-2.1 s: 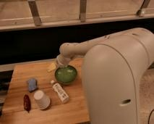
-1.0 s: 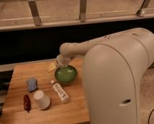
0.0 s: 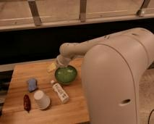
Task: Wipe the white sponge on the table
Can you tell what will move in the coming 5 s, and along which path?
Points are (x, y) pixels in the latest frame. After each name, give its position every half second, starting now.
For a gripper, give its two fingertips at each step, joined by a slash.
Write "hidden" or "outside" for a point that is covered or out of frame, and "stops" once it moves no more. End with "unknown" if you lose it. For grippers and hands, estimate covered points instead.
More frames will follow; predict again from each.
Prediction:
robot's right gripper: (50, 72)/(63, 67) (43, 73)/(56, 66) (33, 77)/(45, 69) (32, 78)/(43, 72) (30, 83)/(41, 75) (28, 84)/(40, 76) (28, 86)/(40, 78) (26, 87)/(38, 79) (26, 88)/(38, 81) (23, 89)/(35, 82) (23, 89)/(35, 82)

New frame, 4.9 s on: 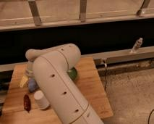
blue sponge: (32, 85) (34, 83) (34, 83) (32, 83) (35, 82) (40, 80) (42, 76) (35, 79) (32, 78) (31, 78) (33, 81)
robot's right gripper: (22, 89)/(34, 82) (25, 89)/(37, 82) (28, 88)/(35, 84) (31, 86)/(32, 85) (34, 84)/(34, 83) (40, 82)/(41, 82) (41, 79)/(42, 79) (34, 81)/(35, 81) (32, 81)/(33, 81) (31, 80)/(31, 79) (33, 83)/(34, 83)

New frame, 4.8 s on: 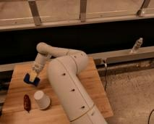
blue sponge: (32, 80) (35, 82) (42, 78) (45, 75) (40, 75) (39, 77) (42, 79) (45, 82) (39, 80) (35, 81) (34, 85)
robot's right gripper: (31, 82)/(32, 82) (35, 84)/(35, 83) (39, 83)/(40, 82) (46, 78)/(47, 77) (40, 76)/(40, 76) (32, 84)/(32, 83) (34, 88)/(34, 87) (45, 84)/(45, 83) (42, 80)/(43, 80) (33, 84)/(34, 83) (32, 88)/(33, 87)

